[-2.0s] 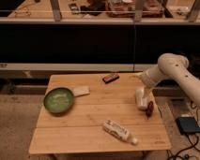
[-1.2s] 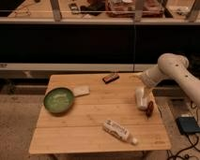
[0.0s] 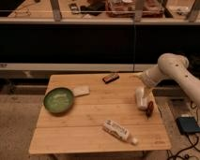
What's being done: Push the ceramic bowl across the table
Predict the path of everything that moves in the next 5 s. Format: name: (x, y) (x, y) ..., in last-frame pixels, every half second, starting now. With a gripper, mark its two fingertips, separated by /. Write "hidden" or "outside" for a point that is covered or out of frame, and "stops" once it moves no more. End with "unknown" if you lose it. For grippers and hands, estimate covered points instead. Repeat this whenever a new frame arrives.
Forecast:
robot's right gripper: (142, 95)/(129, 78) (136, 86)/(124, 69) (114, 74)/(98, 57) (85, 71)/(75, 61) (86, 71)/(75, 61) (84, 64)/(73, 56) (78, 65)/(68, 57) (80, 67)/(67, 55) (84, 66)/(77, 59) (76, 73)/(72, 70) (75, 77)/(70, 76)

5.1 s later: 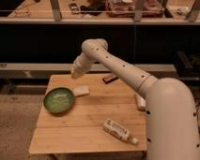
robot's right gripper: (75, 77)/(71, 77) (72, 82)/(68, 82) (73, 85)/(68, 84) (71, 89)/(66, 88) (70, 90)/(66, 89) (75, 85)/(70, 85) (69, 78)/(64, 78) (57, 82)/(52, 83) (57, 89)/(52, 90) (60, 95)/(56, 96) (65, 98)/(61, 98)

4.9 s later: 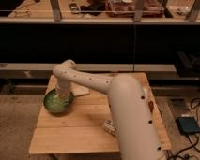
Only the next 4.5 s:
green ceramic bowl: (59, 101) (59, 101) (64, 100) (70, 100) (78, 99) (86, 100) (95, 101) (100, 103) (106, 104) (111, 107)
white rectangular sponge: (81, 91) (81, 91) (84, 90) (87, 88) (91, 87) hidden (95, 85) stops
robot's right gripper: (64, 98)/(60, 98) (71, 98)/(66, 99) (75, 98)/(71, 98) (81, 99)/(77, 99) (89, 101)/(84, 100) (96, 102)/(92, 102) (105, 104)/(100, 103) (110, 106)/(106, 105) (116, 109)/(111, 108) (123, 112)/(118, 111)

